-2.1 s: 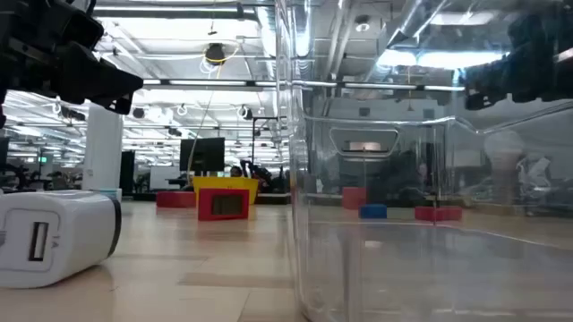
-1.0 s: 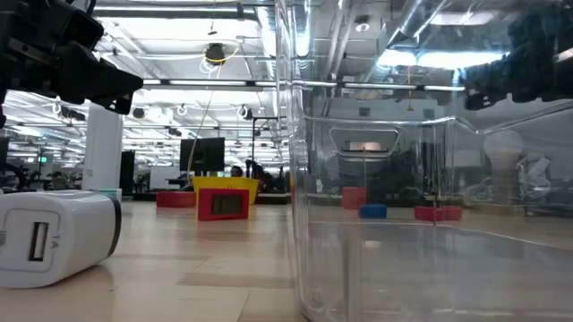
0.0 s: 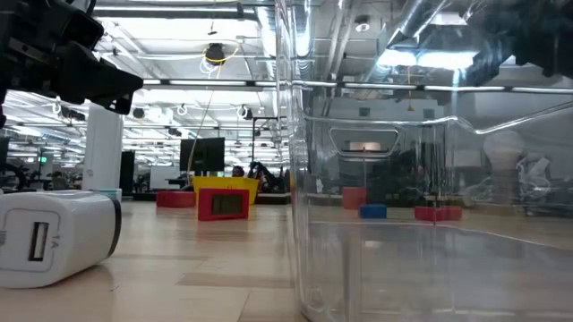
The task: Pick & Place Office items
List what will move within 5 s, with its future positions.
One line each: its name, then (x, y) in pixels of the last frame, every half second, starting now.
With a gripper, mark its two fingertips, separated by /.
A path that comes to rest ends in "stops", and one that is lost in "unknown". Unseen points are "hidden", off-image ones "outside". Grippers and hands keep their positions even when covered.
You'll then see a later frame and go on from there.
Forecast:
robot's left gripper: (142, 84)/(142, 84) outside (172, 49)/(172, 49) (164, 127)/(163, 124) (229, 0)/outside outside outside (183, 33)/(186, 31) (85, 107)/(89, 103) (121, 142)/(124, 141) (110, 147)/(106, 145)
robot's right gripper: (462, 14)/(462, 14) (459, 21)/(459, 21) (451, 24)/(451, 24) (454, 23)/(450, 29) outside/(439, 24) (435, 59)/(428, 73) (424, 10)/(416, 30) (442, 53)/(436, 66) (464, 47)/(453, 64) (459, 42)/(450, 59) (458, 40)/(449, 57)

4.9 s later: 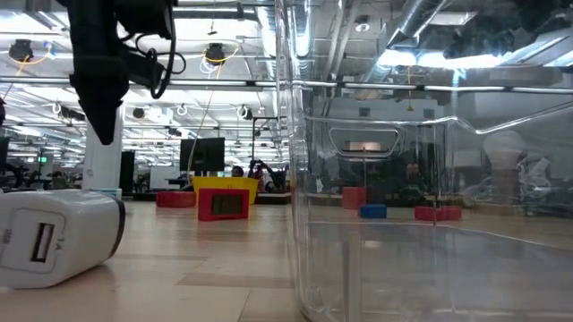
teal USB charger: (106, 200) (106, 200) (106, 200) (109, 201) (113, 201) (109, 201) (107, 201) (107, 201) (107, 201) (107, 201) (119, 191)
robot's left gripper: (108, 144)/(109, 142) (126, 151)/(121, 149) (107, 182)/(104, 182) (105, 188)/(106, 188) (118, 190)/(127, 191) (107, 198)/(119, 200) (110, 206)/(121, 207) (113, 207)/(120, 207) (113, 207)/(118, 207) (116, 207)/(120, 207) (112, 204)/(116, 204)
robot's right gripper: (458, 39)/(448, 56) (463, 42)/(452, 58) (465, 34)/(453, 52) (477, 27)/(460, 47) (485, 21)/(466, 43) stops

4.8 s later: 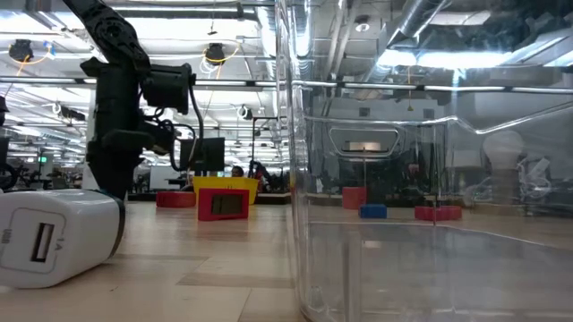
teal USB charger: (107, 201) (137, 175) (168, 148) (203, 108) (238, 63) (258, 30) (284, 12) (307, 9) (324, 44) (339, 87) (340, 110)
robot's left gripper: (113, 207)/(116, 207) (136, 186)/(140, 185) (171, 158)/(174, 155) (230, 120)/(232, 111) (272, 60)/(273, 44) (273, 38)/(274, 19) (300, 24)/(301, 1) (341, 1)/outside (351, 63)/(357, 45) (352, 98)/(358, 82) (350, 134)/(357, 122)
robot's right gripper: (490, 22)/(469, 44) (489, 20)/(469, 42) (489, 19)/(469, 42) (488, 15)/(468, 39) (485, 2)/(464, 29) outside/(462, 25) outside/(460, 17) outside/(464, 13) stops

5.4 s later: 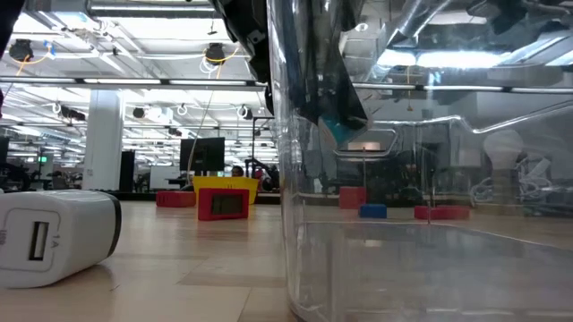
teal USB charger: (340, 128) (345, 153) (359, 206) stops
robot's left gripper: (350, 138)/(358, 128) (351, 137)/(358, 125) (363, 104)/(370, 88) (295, 12)/outside (174, 65)/(172, 46) (77, 97)/(28, 57) (150, 21)/(61, 36) (207, 10)/(99, 68) outside (131, 4)/outside (141, 92)/outside
robot's right gripper: outside/(466, 11) outside/(466, 11) outside/(466, 10) outside/(465, 6) outside/(462, 3) outside outside outside stops

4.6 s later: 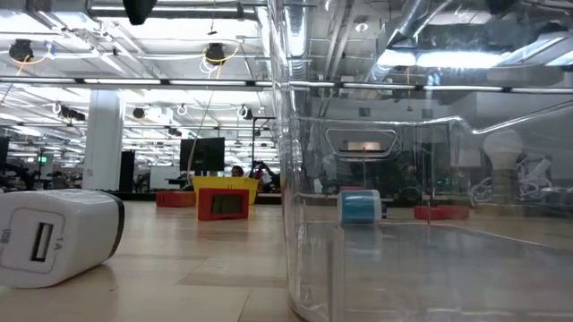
white and black USB charger: (58, 238) (58, 238) (58, 238) (61, 237) (69, 236) (98, 225) (158, 116) (200, 60) (275, 35) (343, 37) (368, 78)
robot's left gripper: (134, 19)/outside (139, 116)/outside (134, 185)/outside (135, 227)/outside (140, 240)/(41, 254) (139, 228)/(61, 235) (188, 132)/(141, 128) (223, 82)/(197, 69) (308, 20)/outside (352, 45)/(355, 25) (377, 108)/(383, 95)

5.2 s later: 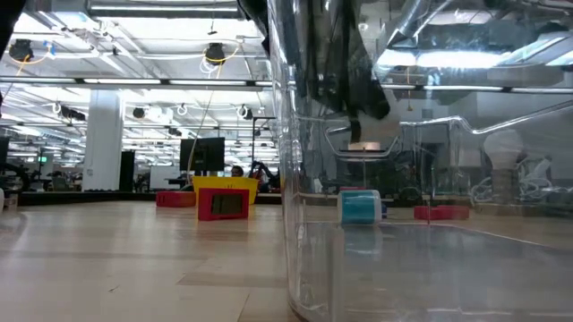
white and black USB charger: (363, 100) (360, 152) (359, 205) (363, 210) stops
pink USB charger: (0, 201) (0, 201) (0, 201) (0, 201) (0, 201) (0, 201) (0, 201) (0, 201) hidden (74, 141) hidden
robot's left gripper: (373, 127)/(380, 119) (357, 160)/(364, 157) (352, 163)/(360, 159) (369, 69)/(378, 52) (179, 98)/(181, 91) outside outside outside outside/(10, 211) (183, 62)/(182, 30) outside

